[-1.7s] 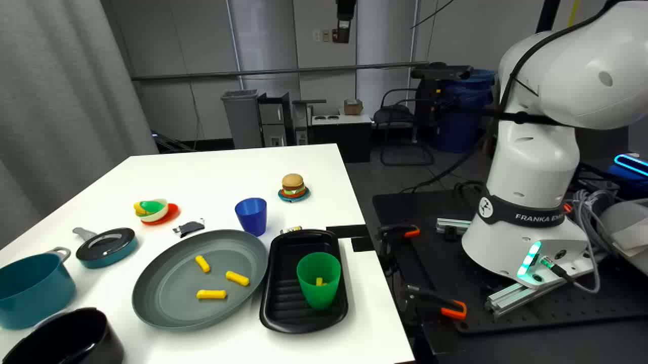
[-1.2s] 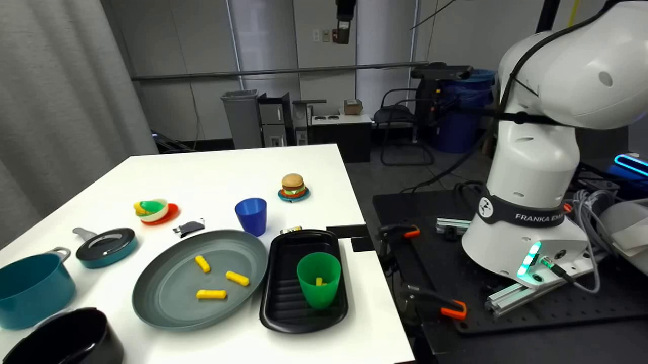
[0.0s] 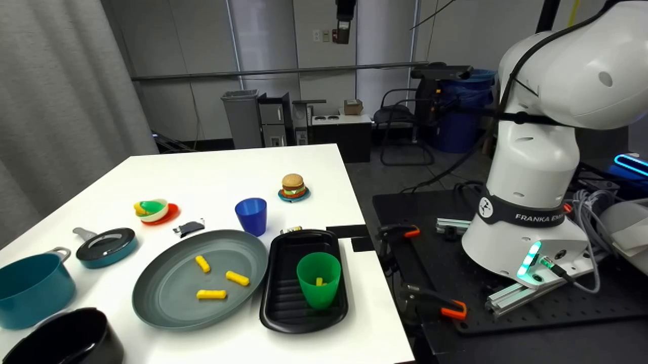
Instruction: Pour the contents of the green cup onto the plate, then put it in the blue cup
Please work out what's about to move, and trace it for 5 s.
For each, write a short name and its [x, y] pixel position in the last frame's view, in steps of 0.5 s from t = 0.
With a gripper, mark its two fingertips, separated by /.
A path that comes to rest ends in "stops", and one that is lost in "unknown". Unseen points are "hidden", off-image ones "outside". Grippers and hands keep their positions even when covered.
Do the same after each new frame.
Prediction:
gripper: [342, 29]/[342, 42] [342, 29]/[342, 42] [342, 29]/[342, 42] [342, 30]/[342, 42] [340, 44]/[342, 57] [337, 64]/[341, 77] [337, 87]/[339, 99] [341, 112]/[345, 124] [339, 132]/[364, 145] [337, 144]/[380, 151] [316, 149]/[365, 153]

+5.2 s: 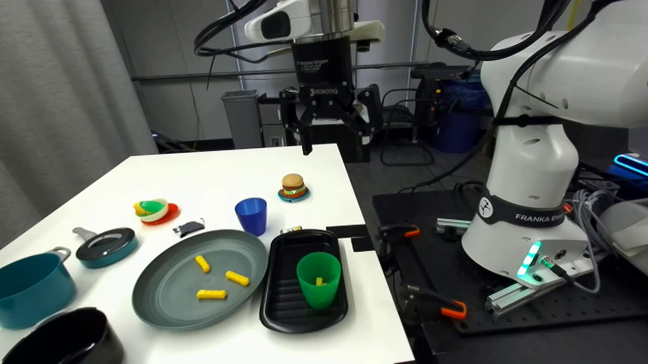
gripper: [309, 152]/[359, 157] [301, 167]/[352, 171] [295, 186]/[348, 188] [298, 206]/[351, 207] [293, 224]/[345, 224] [294, 240]/[345, 241] [294, 252]/[344, 254] [296, 255]/[343, 257] [298, 257]/[345, 259] [300, 262]/[347, 264] [300, 267]/[348, 268]

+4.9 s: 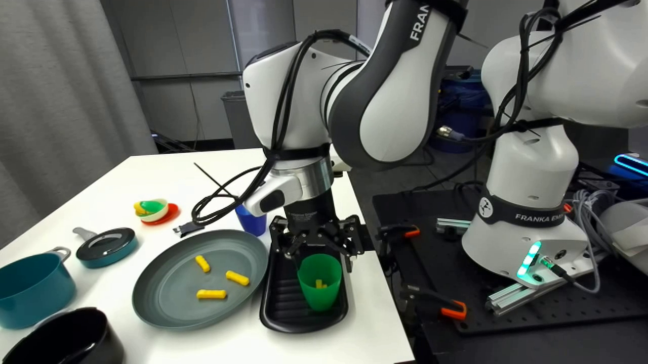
gripper: [300, 266]/[347, 267] [299, 270]/[347, 272] [295, 275]/[343, 278] [294, 272]/[342, 275] [293, 268]/[339, 273] [290, 266]/[337, 271] [291, 271]/[339, 275] [292, 273]/[340, 278] [297, 276]/[344, 281] [302, 281]/[349, 286] [305, 282]/[344, 288]

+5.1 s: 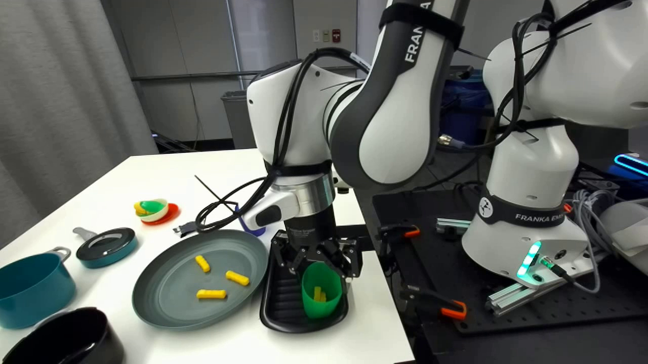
green cup: [322, 290] [297, 279] [272, 267] [232, 253] [195, 241] [183, 240] [171, 238] [165, 226] [164, 203] [163, 180] [158, 174]
yellow toy fry: [318, 294] [295, 282] [271, 270] [234, 256] [200, 245] [188, 244] [176, 244] [169, 233] [167, 211] [165, 189] [159, 184]
yellow toy fry: [323, 297] [300, 285] [276, 273] [238, 259] [204, 248] [192, 247] [180, 246] [172, 235] [170, 213] [168, 191] [162, 186]
gripper: [305, 282]/[344, 288] [299, 277]/[337, 285] [260, 256]/[295, 268] [224, 238]/[257, 255] [187, 227]/[217, 248] [170, 220]/[192, 244] [164, 207]/[176, 236] [161, 235]/[157, 269] [158, 199]/[142, 225] [169, 172]/[153, 195] [174, 169]/[152, 193]

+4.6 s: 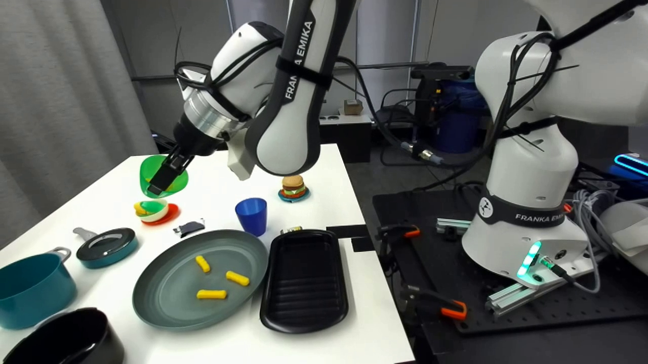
green cup: [163, 176] [157, 174] [152, 171] [135, 163] [124, 149] [132, 145] [140, 138] [141, 130] [146, 130] [159, 132] [169, 131]
yellow toy fry: [165, 185] [158, 183] [151, 181] [132, 173] [123, 157] [131, 150] [141, 144] [203, 268] [219, 296] stops
yellow toy fry: [167, 187] [160, 186] [153, 184] [135, 176] [128, 160] [138, 155] [147, 149] hidden [224, 256] hidden hidden
yellow toy fry: [212, 294] [212, 294] [212, 294] [212, 294] [212, 294] [212, 294] [212, 294] [209, 311] stops
gripper: [171, 169]/[153, 192] [174, 169]/[151, 193] [171, 165]/[146, 194] [149, 155]/[121, 188] [138, 140]/[109, 174] [146, 135]/[119, 169] [155, 127]/[126, 160] [154, 121]/[122, 154] [159, 120]/[127, 152] [172, 130]/[142, 159] [183, 124]/[154, 148]

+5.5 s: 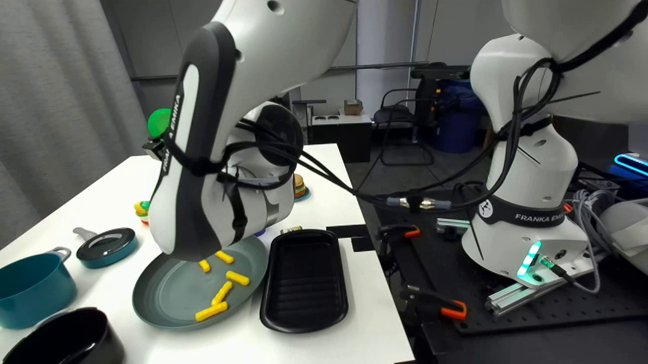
green cup: [169, 126] hidden hidden hidden [224, 162] [227, 170] [230, 178] [238, 182] [242, 189] [239, 193] [233, 188]
gripper: [183, 120]/[152, 141] [199, 120]/[167, 136] [228, 142]/[197, 155] [244, 157]/[214, 169] [240, 159]/[207, 169] [242, 167]/[208, 175] [247, 173]/[213, 180] [256, 177]/[223, 182] [259, 185]/[225, 190] [256, 188]/[222, 193] [249, 183]/[216, 186]

